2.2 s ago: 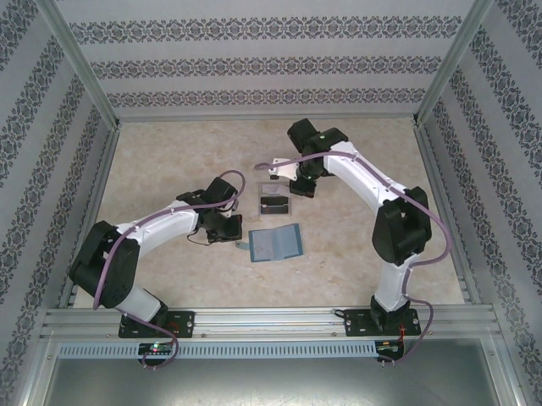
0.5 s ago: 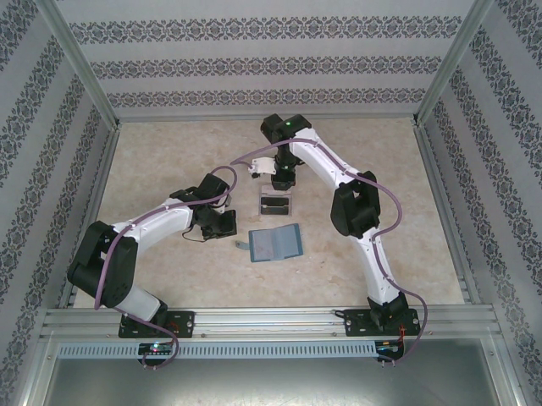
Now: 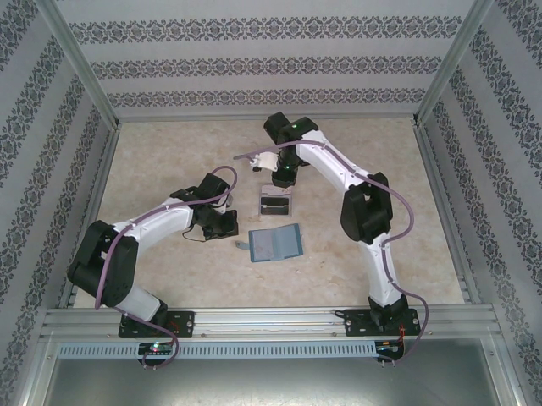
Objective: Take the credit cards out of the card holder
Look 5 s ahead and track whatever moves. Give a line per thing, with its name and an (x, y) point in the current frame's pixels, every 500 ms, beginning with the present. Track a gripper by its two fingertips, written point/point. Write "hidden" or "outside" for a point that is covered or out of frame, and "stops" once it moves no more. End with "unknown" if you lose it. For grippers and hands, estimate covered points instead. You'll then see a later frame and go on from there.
robot's left gripper: (239, 233)/(239, 233) (246, 230)/(246, 230) (254, 235)/(255, 235) (254, 243)/(254, 243) stops
robot's right gripper: (277, 186)/(278, 182) (273, 190)/(275, 188) (270, 205)/(271, 205) (263, 224)/(263, 224) (257, 240)/(258, 240) (256, 245)/(261, 246) (256, 246)/(266, 247) (262, 248)/(275, 247) (261, 248)/(276, 247) (267, 248)/(274, 247) (270, 246)/(272, 246)

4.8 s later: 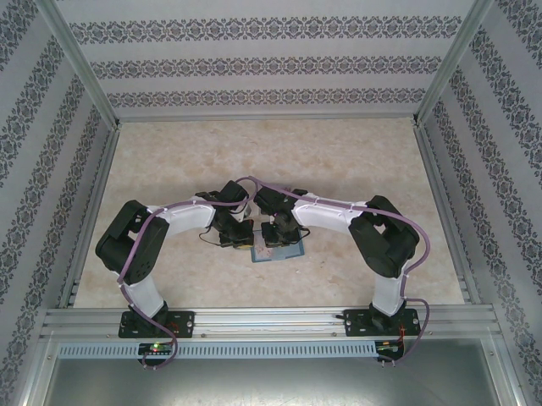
robot's left gripper: (254, 246)/(254, 246) (254, 246)/(254, 246) (254, 245)/(255, 245) (254, 245)/(255, 245) (255, 245)/(255, 245) (255, 246)/(255, 246) (254, 244)/(254, 244) (262, 236)/(262, 236) (259, 244)/(259, 244) stops
robot's right gripper: (269, 248)/(273, 248) (272, 244)/(273, 243) (279, 239)/(285, 238) (285, 242)/(288, 241) (292, 240)/(293, 240) (298, 243)/(299, 243) (300, 241)/(305, 240) (287, 234)/(293, 234) (265, 237)/(268, 238) (263, 245)/(270, 246) (265, 245)/(279, 246)

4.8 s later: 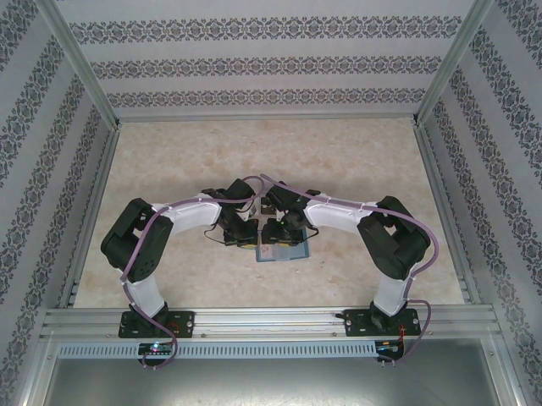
robot's left gripper: (258, 245)/(258, 245) (258, 245)/(258, 245) (258, 245)/(258, 245) (262, 240)/(262, 240) (267, 242)/(267, 242) (276, 241)/(276, 241) (287, 242)/(287, 242) (288, 243)/(288, 243) (286, 241)/(286, 241) (277, 232)/(277, 232) (266, 235)/(266, 235)
robot's right gripper: (264, 245)/(277, 246) (268, 246)/(279, 246) (275, 246)/(277, 246) (270, 241)/(270, 241) (271, 241)/(274, 241) (281, 244)/(286, 244) (288, 241)/(295, 241) (290, 240)/(294, 241) (289, 252)/(291, 253) (286, 245)/(288, 245) (291, 242)/(296, 242)

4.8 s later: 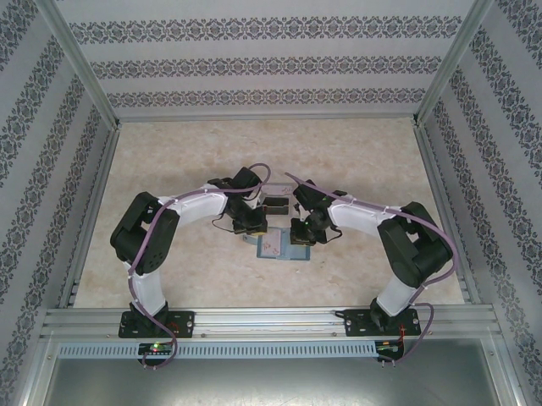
robot's right gripper: (291, 245)/(295, 245) (283, 237)/(287, 238) (274, 238)/(278, 239) (277, 239)/(283, 241) (275, 235)/(280, 237) (274, 239)/(280, 241) (276, 238)/(283, 241) (277, 237)/(286, 240) (279, 240)/(287, 243) (279, 240)/(282, 241) (278, 241)/(281, 242)

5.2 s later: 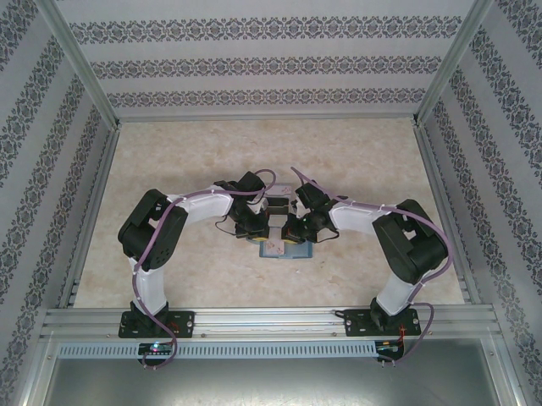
blue card holder: (286, 243) (286, 243) (286, 243) (286, 243) (283, 245) (277, 248) stops
white card with red pattern: (274, 241) (285, 241) (292, 241) (289, 241) (284, 244) (278, 247) (279, 242) (279, 225) (285, 207) (285, 200) (283, 195)
robot's left gripper: (269, 239)/(269, 239) (269, 239)/(269, 239) (269, 239)/(269, 239) (269, 239)/(269, 239) (267, 241)/(267, 241) (259, 247)/(259, 247) (257, 243)/(257, 243) (259, 237)/(259, 237) (252, 235)/(252, 235) (242, 234)/(242, 234) (239, 233)/(239, 233)
robot's right gripper: (280, 241)/(281, 241) (290, 239)/(291, 239) (296, 238)/(296, 238) (286, 239)/(291, 240) (287, 241)/(288, 241) (277, 248)/(277, 248) (278, 236)/(278, 237) (280, 222)/(280, 222) (283, 204)/(284, 204) (280, 183)/(280, 182) (279, 185)/(279, 184)

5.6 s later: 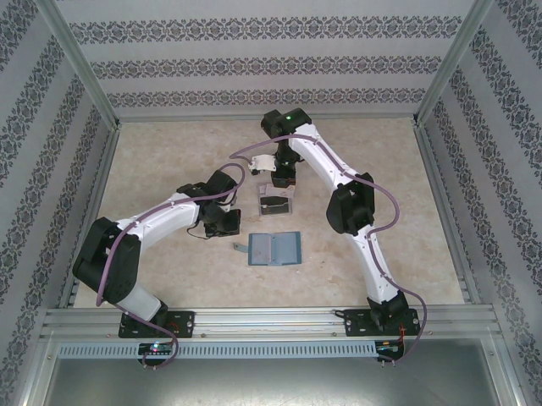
robot's left gripper: (238, 233)/(239, 232) (238, 234)/(238, 234) (238, 233)/(238, 233) (237, 234)/(237, 234) (238, 235)/(238, 235) (238, 235)/(239, 235) (243, 232)/(243, 232) (252, 229)/(252, 229) (249, 244)/(249, 244) stops
robot's right gripper: (277, 188)/(277, 188) (274, 185)/(274, 185) (272, 185)/(272, 184) (273, 188)/(273, 187) (273, 192)/(273, 190) (275, 191)/(275, 186) (279, 178)/(280, 177) (274, 204)/(274, 204) (265, 233)/(266, 232) (257, 243)/(261, 243) (252, 247)/(257, 248)

